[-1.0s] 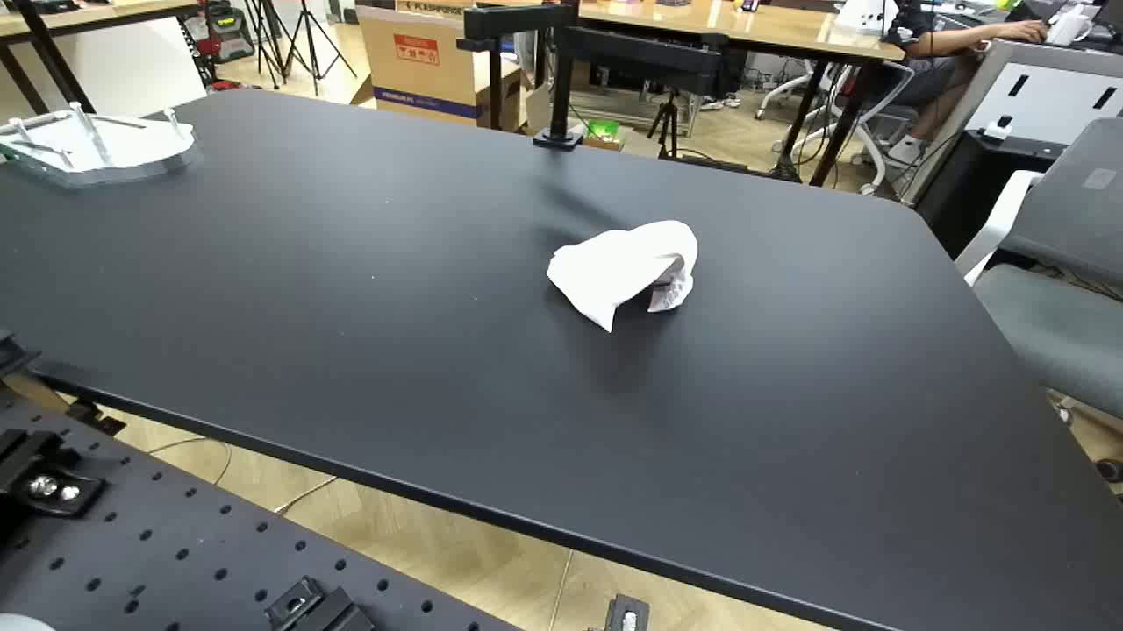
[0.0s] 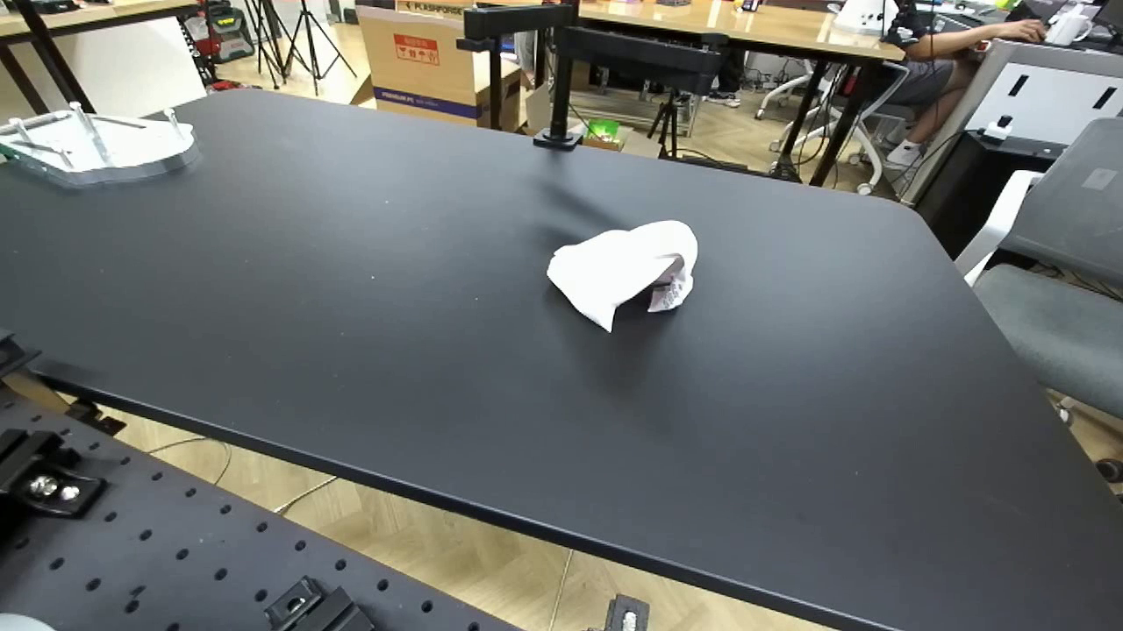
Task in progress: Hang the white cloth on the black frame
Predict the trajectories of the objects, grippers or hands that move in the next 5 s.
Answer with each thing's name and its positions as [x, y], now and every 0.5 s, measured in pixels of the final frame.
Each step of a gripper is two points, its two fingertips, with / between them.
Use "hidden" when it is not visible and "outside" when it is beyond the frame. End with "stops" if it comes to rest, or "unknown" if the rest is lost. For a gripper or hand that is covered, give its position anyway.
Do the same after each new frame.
white cloth: [625, 270] [625, 270] [625, 270] [625, 270] [625, 270] [625, 272] [622, 276] [620, 274] [619, 177] [560, 48] [508, 12]
black two-finger gripper: outside outside [584, 58]/[676, 84] [600, 89]/[689, 116] [629, 170]/[709, 202] [638, 225]/[707, 258] [651, 263]/[689, 284] [658, 258]/[671, 268] [649, 146]/[663, 154] outside outside

